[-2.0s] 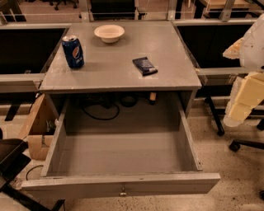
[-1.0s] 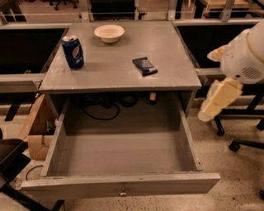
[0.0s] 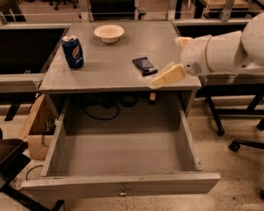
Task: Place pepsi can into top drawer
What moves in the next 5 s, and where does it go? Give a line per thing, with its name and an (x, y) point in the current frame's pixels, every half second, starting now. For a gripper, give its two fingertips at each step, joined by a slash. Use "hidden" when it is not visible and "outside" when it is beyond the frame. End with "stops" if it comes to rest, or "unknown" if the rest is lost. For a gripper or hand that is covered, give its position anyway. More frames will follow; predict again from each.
blue pepsi can: (73, 52) (73, 52) (73, 52) (73, 52) (73, 52) (73, 52) (73, 52) (73, 50) (73, 49) (73, 49) (75, 46)
robot gripper with yellow fingers: (151, 85)/(176, 40) (147, 79)/(175, 37) (125, 73)/(152, 35) (102, 67)/(127, 34) (76, 62)/(103, 34) (68, 58)/(97, 34) (65, 54)/(86, 38) (65, 52)/(82, 39) (66, 50)/(78, 40) (66, 49)/(78, 39) (67, 47)/(80, 36)

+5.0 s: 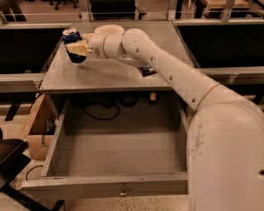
blue pepsi can: (75, 46) (81, 39) (78, 45) (77, 88) (94, 121) (95, 121) (91, 122) (87, 130) (85, 134) (84, 136) (84, 136)
robot gripper with yellow fingers: (67, 47)/(80, 36) (71, 39)/(85, 27) (66, 47)/(84, 32) (65, 92)/(83, 73) (86, 128)/(102, 107) (87, 127)/(102, 107) (86, 129)/(96, 108) (83, 137)/(91, 116) (82, 141)/(89, 120) (81, 143)/(87, 122) (81, 143)/(87, 123)

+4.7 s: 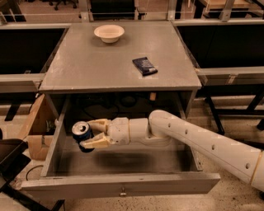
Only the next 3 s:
blue pepsi can: (84, 136) (84, 136) (83, 135) (90, 144) stops
robot gripper with yellow fingers: (81, 144)/(87, 123) (80, 143)/(87, 122) (80, 143)/(87, 121) (86, 160)/(93, 111) (86, 159)/(93, 109) (98, 153)/(93, 99) (110, 147)/(92, 92)

